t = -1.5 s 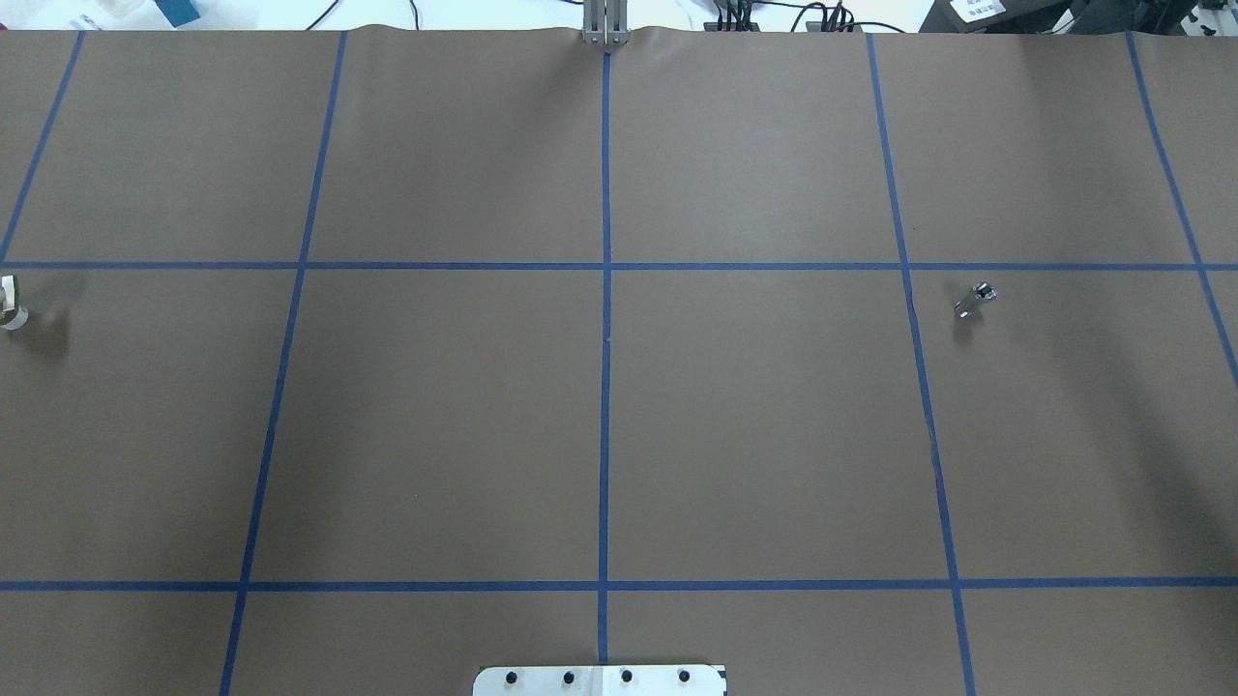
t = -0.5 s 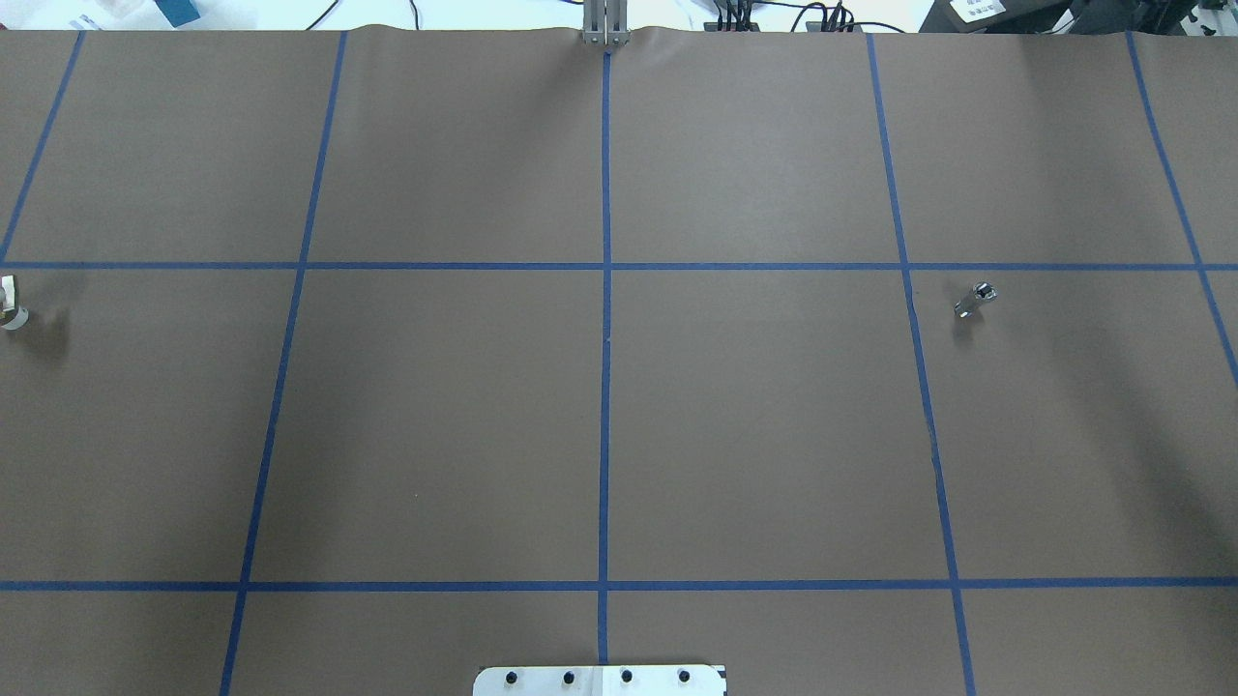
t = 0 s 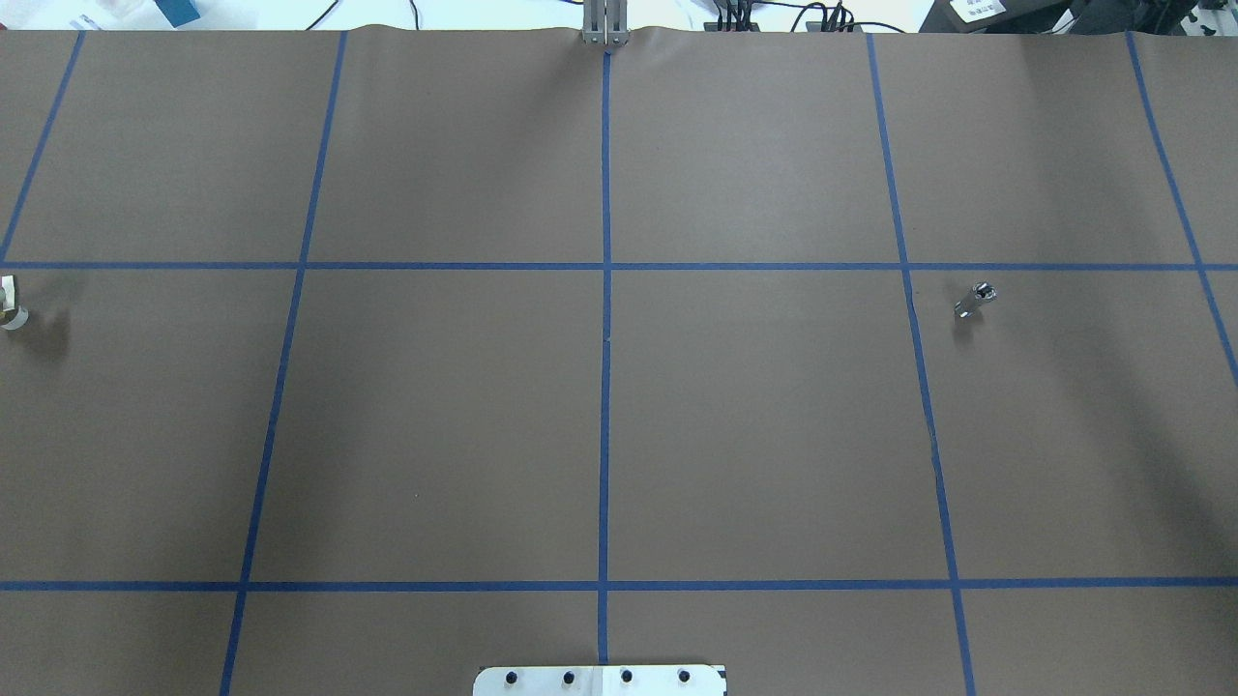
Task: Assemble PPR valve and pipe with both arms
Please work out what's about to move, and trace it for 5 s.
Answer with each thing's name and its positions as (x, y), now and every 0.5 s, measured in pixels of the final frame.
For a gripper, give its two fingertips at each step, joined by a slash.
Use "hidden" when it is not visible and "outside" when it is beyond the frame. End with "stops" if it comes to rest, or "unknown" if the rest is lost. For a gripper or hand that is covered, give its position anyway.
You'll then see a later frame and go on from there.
white and brass PPR valve: (10, 304) (10, 304) (10, 304) (10, 304) (10, 304) (10, 304) (10, 304) (10, 304) (15, 300) (105, 239) (372, 275)
robot's left gripper: outside outside outside outside outside outside outside outside outside (56, 214)/(85, 219) (327, 256)/(358, 260)

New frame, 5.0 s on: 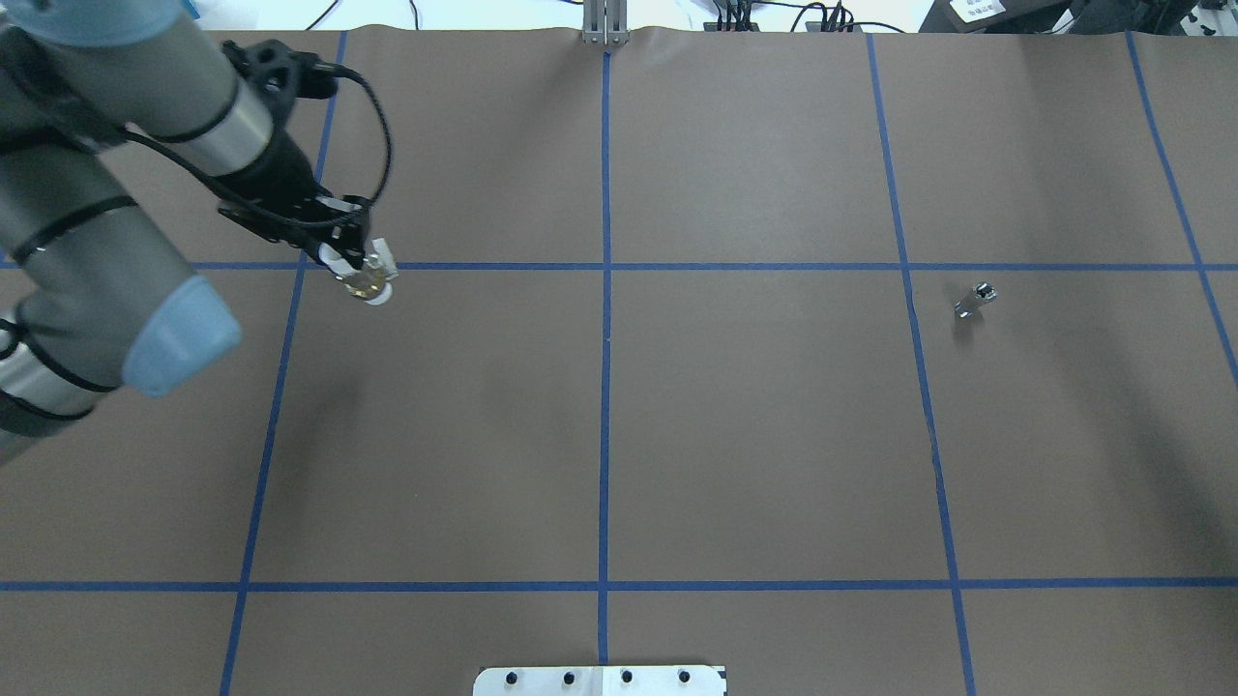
white and brass PPR valve: (371, 275) (475, 281) (579, 287) (606, 298) (607, 307) stops
robot's left gripper: (325, 255)/(355, 259) (519, 274)/(550, 276) (568, 277)/(598, 280) (581, 287)/(610, 290) (585, 297)/(613, 299) (588, 298)/(616, 301) (587, 299)/(619, 302) (579, 295)/(631, 300) (555, 256)/(616, 260) (399, 263)/(464, 269) (345, 268)/(410, 275)
robot's right gripper: outside outside outside outside outside outside outside outside (1185, 289)/outside (1028, 287)/(1099, 290) (970, 287)/(1039, 294)

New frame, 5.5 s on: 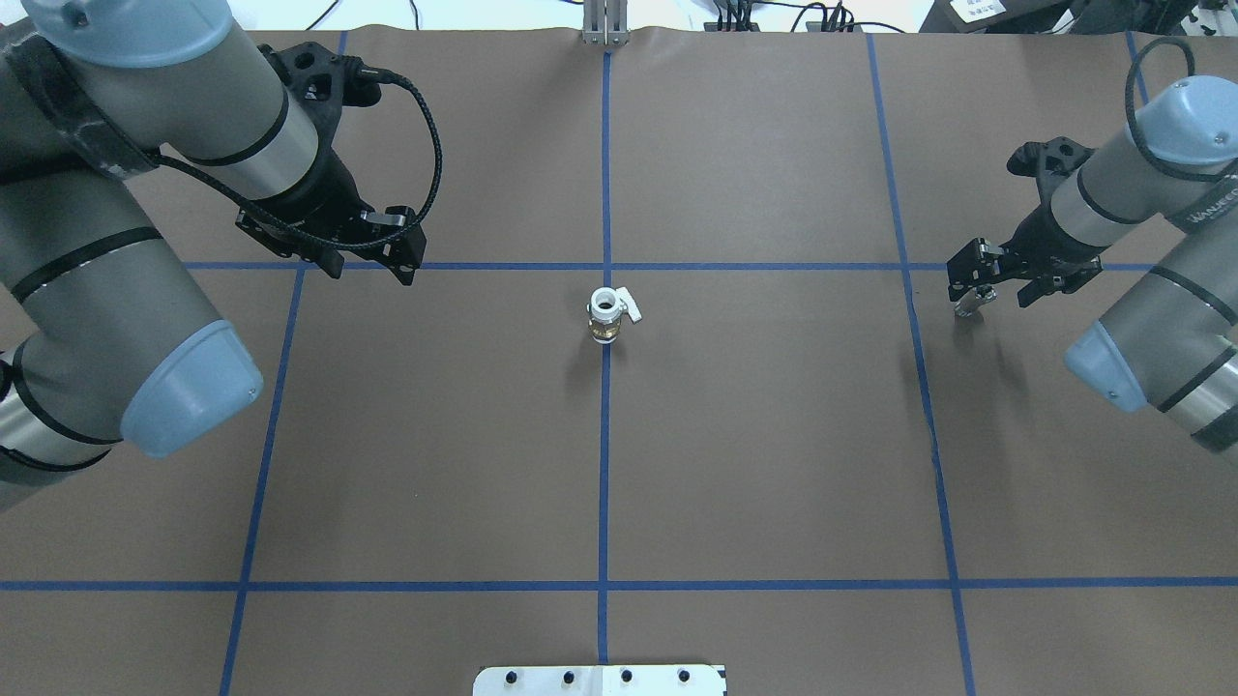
small chrome pipe fitting: (975, 300) (975, 300) (970, 296) (924, 265) (879, 234) (724, 244) (635, 279) (613, 288) stops
robot's left gripper: (341, 269)/(406, 276) (341, 269)/(406, 276) (341, 268)/(406, 275) (336, 269)/(402, 276) (280, 279)/(344, 292) (201, 276)/(263, 296) (163, 255)/(225, 276) stops
robot's right gripper: (952, 298)/(1016, 302) (950, 297)/(1006, 301) (963, 300)/(986, 302) (941, 275)/(960, 277) (868, 237)/(888, 241) (718, 240)/(739, 248) (620, 281)/(642, 290) (595, 284)/(616, 293) stops

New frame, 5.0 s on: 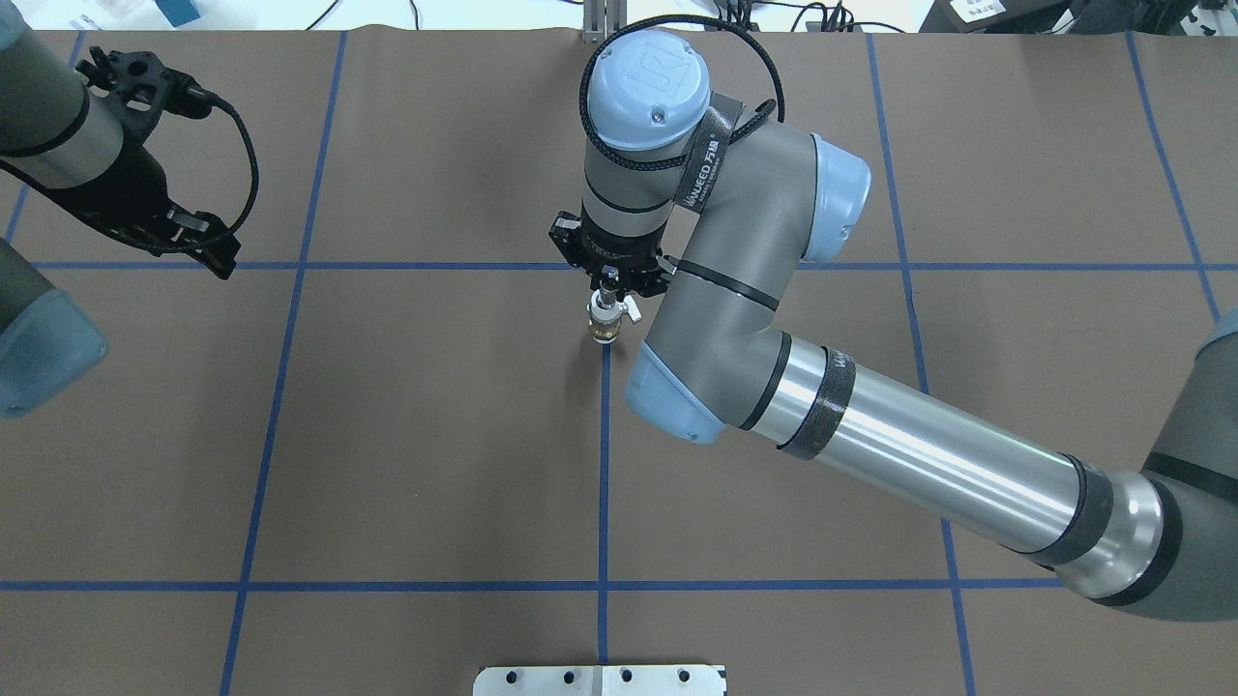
robot's left gripper: (162, 248)/(225, 270) (163, 248)/(226, 270) (165, 250)/(227, 271) (167, 251)/(230, 273) (168, 252)/(231, 274) (168, 251)/(231, 273) (164, 253)/(231, 274) (123, 225)/(199, 246) (6, 199)/(91, 229) outside outside
robot's right gripper: (600, 287)/(620, 296) (598, 291)/(619, 299) (599, 293)/(619, 302) (600, 292)/(620, 301) (595, 289)/(628, 302) (584, 275)/(638, 298) (579, 234)/(651, 267) (711, 208)/(786, 243) (892, 211)/(970, 236) (1091, 247)/(1173, 255) (1212, 258)/outside

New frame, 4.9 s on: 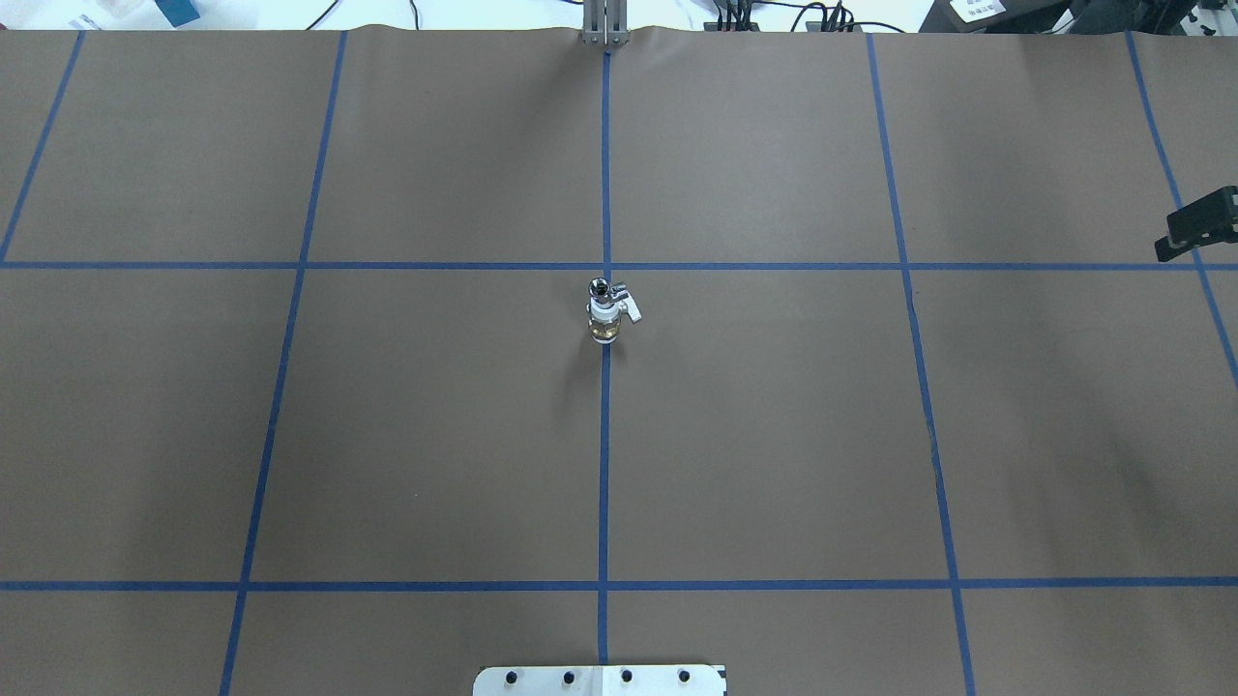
robot's right gripper: (1191, 256)/outside (1226, 257)/outside (1225, 255)/outside (1233, 257)/outside outside outside outside outside outside stops

